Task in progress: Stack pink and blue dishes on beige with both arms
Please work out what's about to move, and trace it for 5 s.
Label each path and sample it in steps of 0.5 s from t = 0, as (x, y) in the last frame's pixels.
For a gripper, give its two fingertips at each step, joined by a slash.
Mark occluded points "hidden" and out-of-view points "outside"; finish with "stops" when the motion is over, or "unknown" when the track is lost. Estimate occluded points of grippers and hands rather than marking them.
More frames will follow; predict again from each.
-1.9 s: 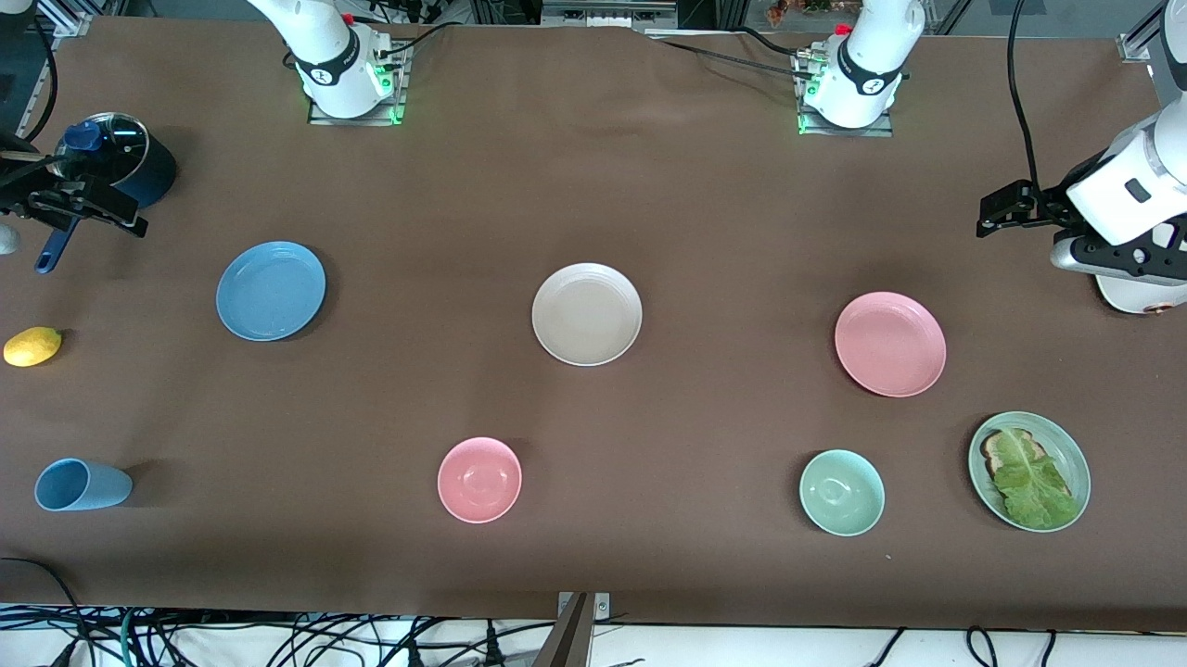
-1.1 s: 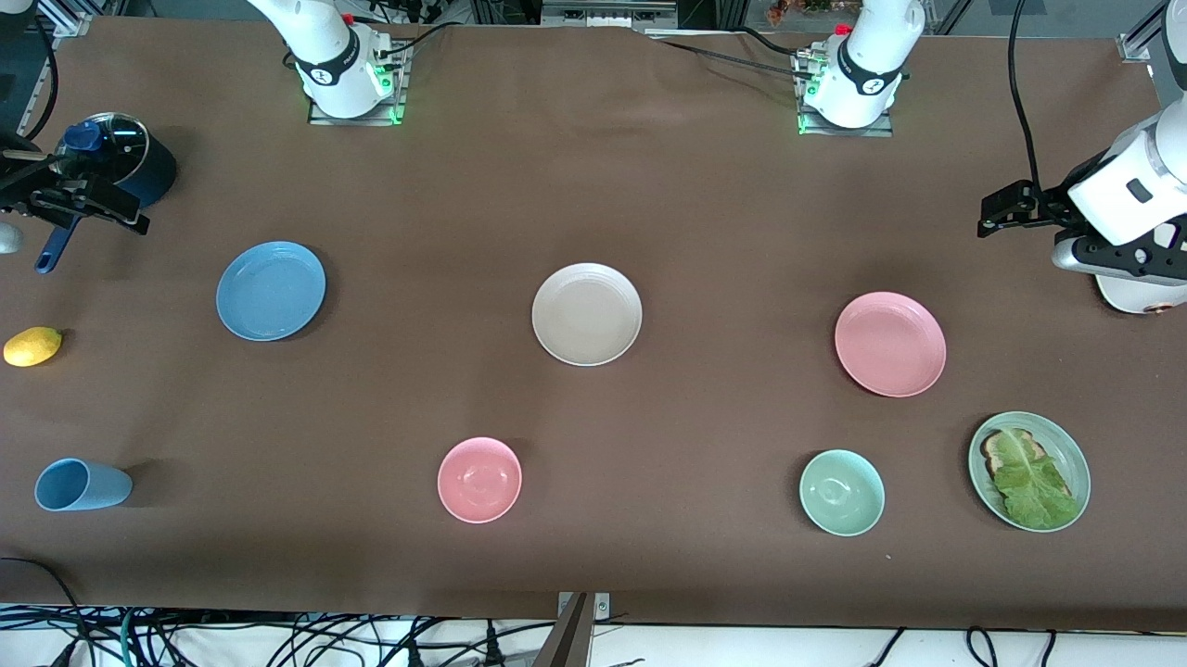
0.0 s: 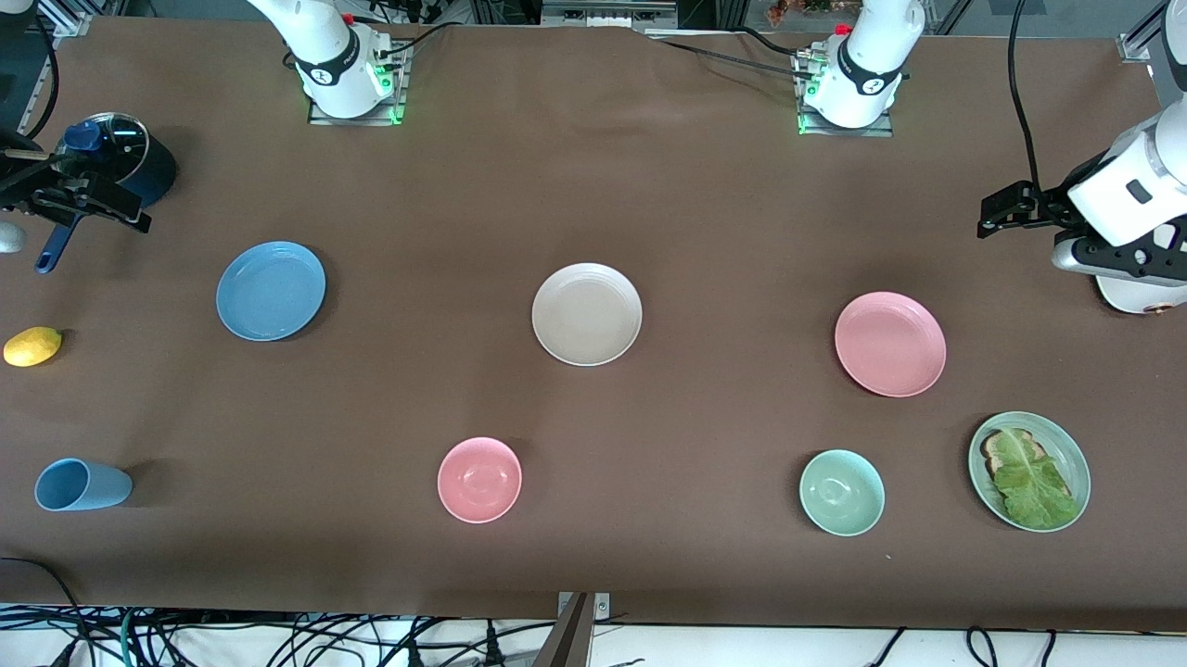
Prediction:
robot's left gripper: (982, 230)/(1053, 242) (960, 258)/(1024, 269) (979, 309)/(1039, 315) (978, 341)/(1034, 347) (958, 348)/(1010, 352) (937, 348)/(987, 351) (926, 347)/(975, 349) (930, 351)/(966, 353) (943, 354)/(947, 354) stops

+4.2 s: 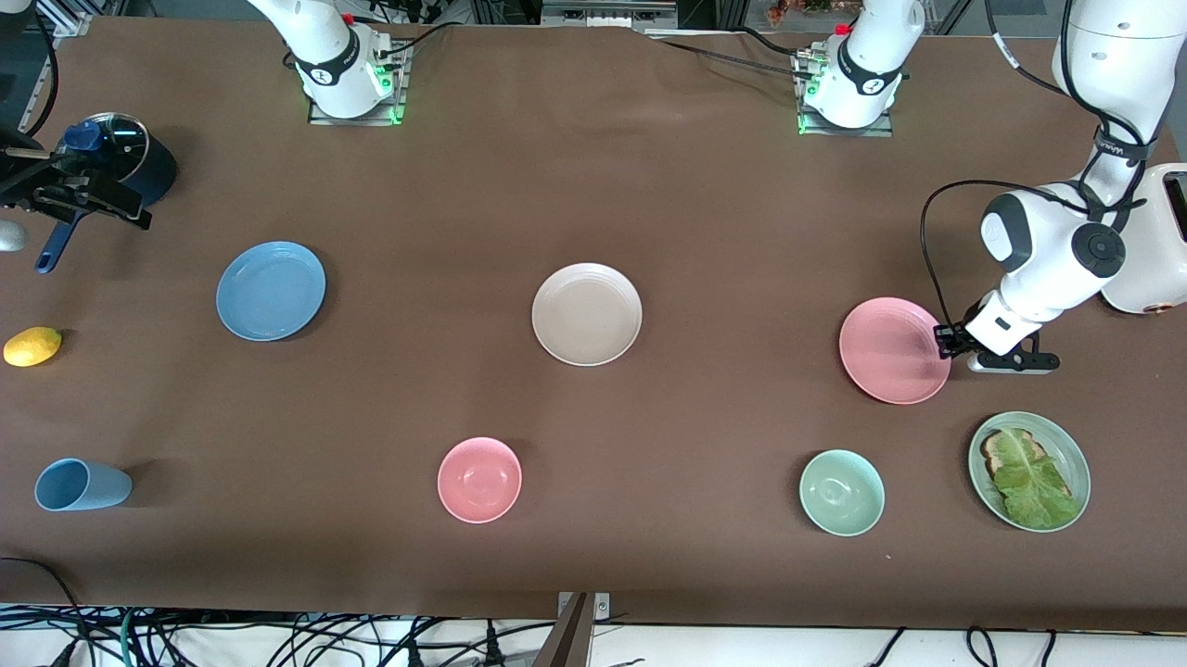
pink plate: (896, 350) (885, 353) (874, 356) (829, 352) (775, 349) (716, 341) (657, 327) (606, 314) (593, 311) stops
robot's left gripper: (944, 355)/(948, 355) (945, 355)/(948, 355) (926, 352)/(929, 352) (890, 347)/(892, 347) (818, 340)/(820, 340) (765, 330)/(768, 330) (693, 312)/(695, 312) (657, 304)/(659, 304) (642, 298)/(645, 298) stops

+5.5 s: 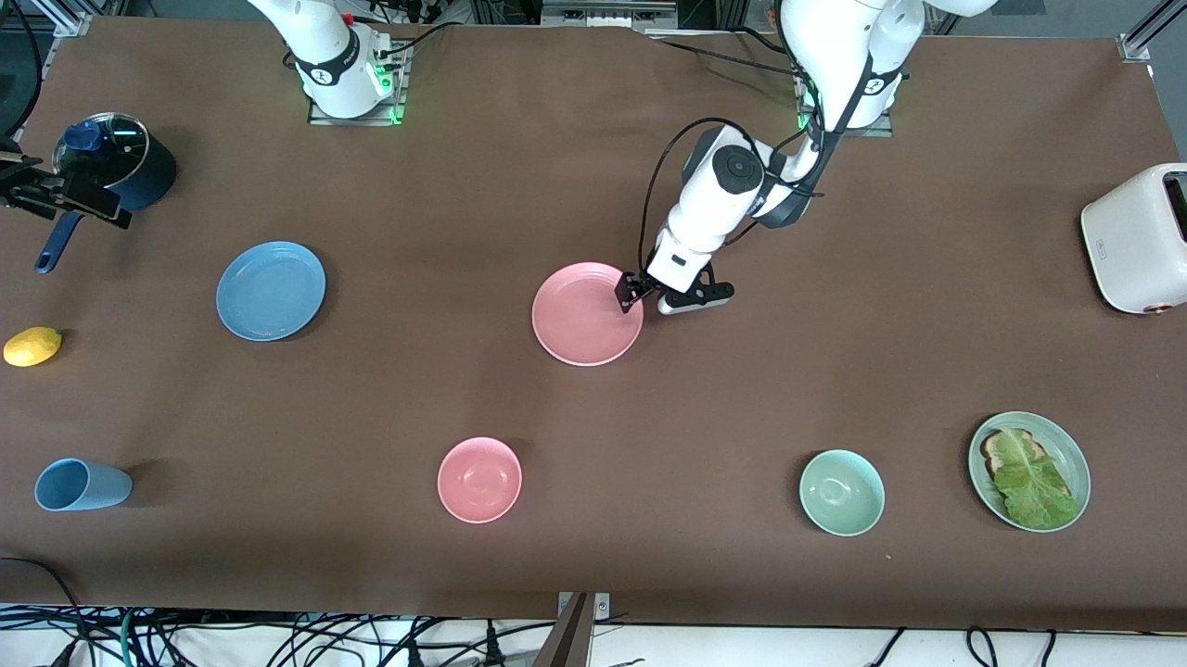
blue plate: (271, 291) (271, 291) (271, 291) (271, 291) (270, 294) (269, 305) (275, 306) (358, 327) (476, 333) (566, 314) (577, 304)
robot's left gripper: (624, 308)/(657, 302) (667, 333)/(709, 329) (768, 346)/(818, 350) (889, 342)/(942, 351) (965, 313)/(1027, 324) (985, 275)/(1052, 281) (1012, 241)/(1088, 248) (997, 221)/(1072, 230) (991, 215)/(1064, 223) stops
robot's right gripper: (58, 214)/(125, 222) (98, 224)/(161, 231) (150, 260)/(203, 270) (175, 283)/(213, 288) (212, 293)/(233, 295) (226, 296)/(227, 296) (227, 294)/(228, 294) (305, 295)/(307, 296) (448, 318)/(450, 319) (513, 286)/(515, 287) (534, 280)/(536, 280)

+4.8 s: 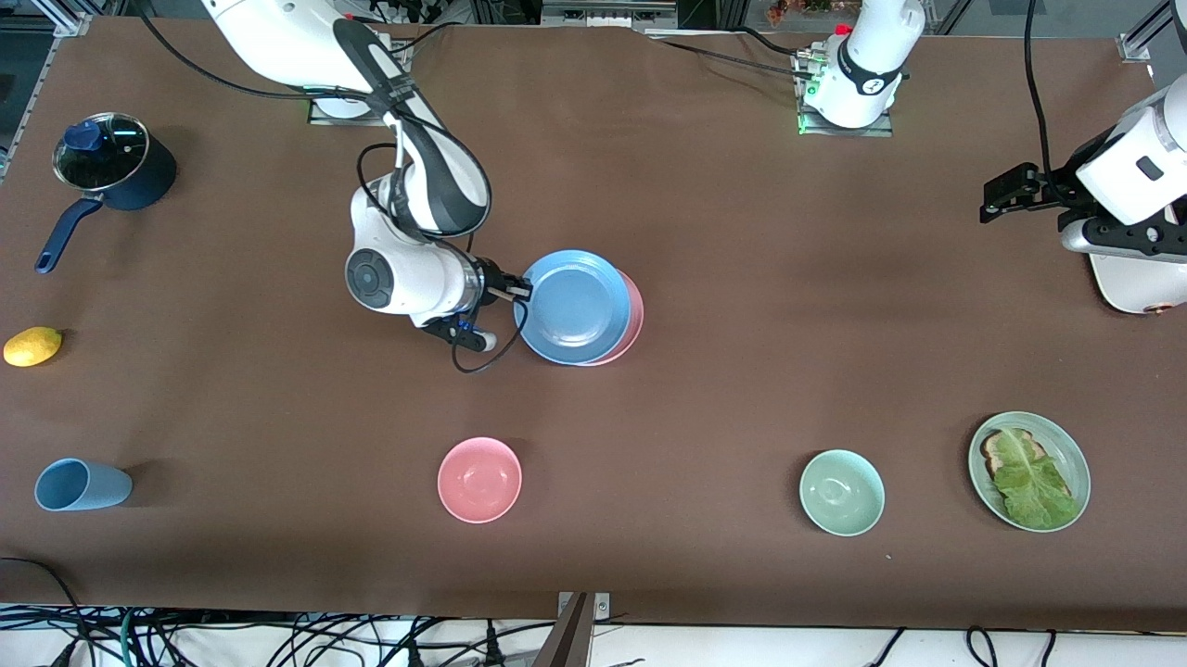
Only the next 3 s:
robot's right gripper: (522, 283)/(525, 284) (536, 279)/(538, 280) (522, 279)/(550, 288) (430, 287)/(479, 298) (281, 268)/(338, 275) (162, 244)/(229, 246) (109, 214)/(177, 222)

